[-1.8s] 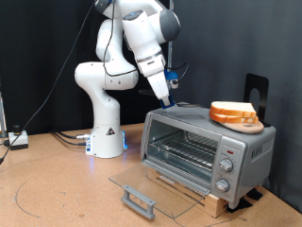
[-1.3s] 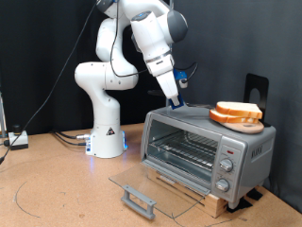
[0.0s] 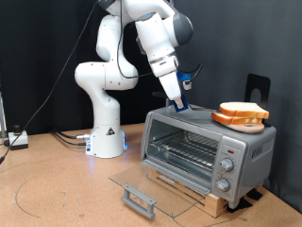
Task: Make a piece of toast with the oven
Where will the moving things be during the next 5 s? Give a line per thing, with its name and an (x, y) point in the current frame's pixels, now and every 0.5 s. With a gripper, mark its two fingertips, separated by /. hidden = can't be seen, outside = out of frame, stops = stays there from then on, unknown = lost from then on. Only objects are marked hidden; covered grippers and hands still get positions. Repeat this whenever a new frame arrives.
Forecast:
slice of bread: (244, 110) (244, 109) (244, 108) (245, 107) (246, 105) (248, 102) (258, 120) (282, 189) (292, 225) (292, 225) (280, 201)
black spatula with blue grip block: (184, 103) (185, 102) (187, 102) (189, 102) (192, 102) (199, 102) (210, 102) (218, 101) (215, 99) (198, 96) (174, 94)
gripper: (181, 106)/(181, 103) (182, 105)/(182, 102) (184, 105)/(183, 102) (184, 105)/(183, 102) (189, 105)/(188, 103) (194, 106)/(193, 103) (209, 104)/(208, 101) (215, 103)/(213, 101) (213, 103)/(212, 100) (195, 98)/(193, 95) (170, 97)/(170, 93)

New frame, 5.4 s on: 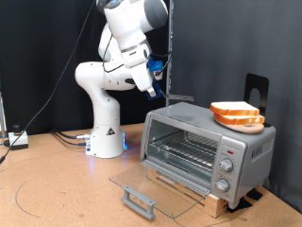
black spatula with blue grip block: (158, 92) (159, 99) (167, 106) (173, 105) (175, 102) (174, 103) (174, 104) (179, 102) (179, 101) (178, 104) (178, 104)
gripper: (154, 94)/(155, 90) (155, 102)/(155, 99) (163, 110)/(162, 106) (170, 108)/(168, 104) (172, 104)/(171, 101) (170, 105)/(168, 101) (172, 107)/(170, 103) (176, 105)/(174, 102) (176, 104)/(174, 100) (174, 107)/(172, 103) (173, 109)/(171, 104)

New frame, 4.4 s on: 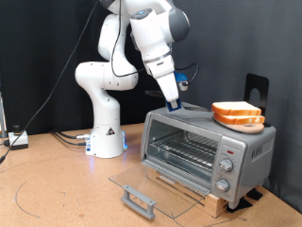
slice of bread: (236, 108) (236, 108) (236, 108) (237, 108) (237, 108) (238, 107) (240, 107) (242, 110) (247, 109) (249, 108) (243, 103)
black spatula with blue grip block: (177, 104) (178, 104) (179, 104) (179, 104) (182, 101) (189, 100) (199, 101) (203, 106) (212, 106) (214, 106) (208, 103)
gripper: (174, 106)/(172, 102) (173, 109)/(171, 105) (175, 108)/(173, 104) (177, 106)/(175, 102) (177, 103)/(176, 99) (188, 103)/(185, 100) (196, 104)/(194, 101) (200, 109)/(198, 105) (210, 110)/(208, 107) (213, 110)/(211, 108) (205, 106)/(204, 103)

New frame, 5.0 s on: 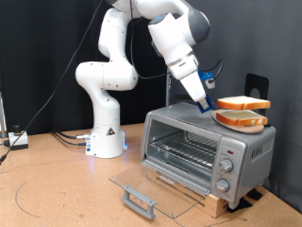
slice of bread: (243, 103) (230, 100) (211, 102) (180, 109) (159, 108) (153, 106) (151, 118) (152, 128) (164, 134) (179, 139) (184, 143)
black spatula with blue grip block: (208, 103) (194, 100) (174, 101) (144, 105) (123, 107) (119, 109) (117, 120) (118, 128) (132, 132) (149, 137) (157, 138)
gripper: (205, 106)/(204, 103) (194, 99)/(193, 96) (173, 105)/(173, 102) (142, 110)/(142, 106) (115, 112)/(117, 107) (113, 113)/(112, 108) (116, 124)/(112, 121) (116, 132)/(112, 128) (133, 137)/(127, 133) (150, 142)/(143, 138) (167, 142)/(158, 139)

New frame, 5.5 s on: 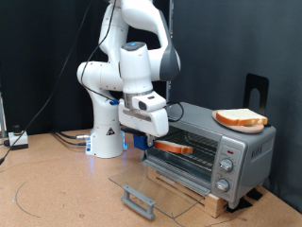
slice of bread: (173, 147) (168, 146) (180, 138) (180, 142) (180, 144) (182, 142) (186, 140) (187, 143) stops
black spatula with blue grip block: (145, 140) (138, 138) (152, 133) (151, 137) (143, 139) (144, 137) (151, 135) (139, 136) (120, 134) (123, 126) (133, 103)
gripper: (148, 144)/(140, 141) (140, 143)/(133, 140) (155, 138)/(147, 135) (156, 141)/(148, 138) (144, 145)/(136, 141) (145, 142)/(138, 139) (154, 140)/(146, 137) (143, 142)/(137, 138) (117, 140)/(113, 135) (125, 129)/(120, 125) (134, 103)/(128, 101)

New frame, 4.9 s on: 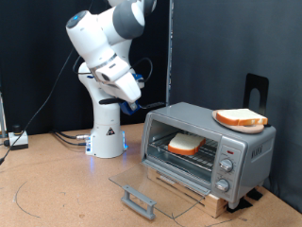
black spatula with blue grip block: (132, 105) (137, 93) (157, 89) (177, 91) (190, 96) (193, 100) (195, 103) stops
gripper: (133, 107)/(127, 105) (139, 95)/(133, 94) (162, 91)/(153, 90) (183, 92)/(173, 91) (195, 99)/(186, 97) (202, 106)/(193, 105) (210, 94)/(191, 92) (206, 85)/(187, 84) (191, 85)/(174, 84) (169, 85)/(154, 83) (150, 83)/(135, 82)

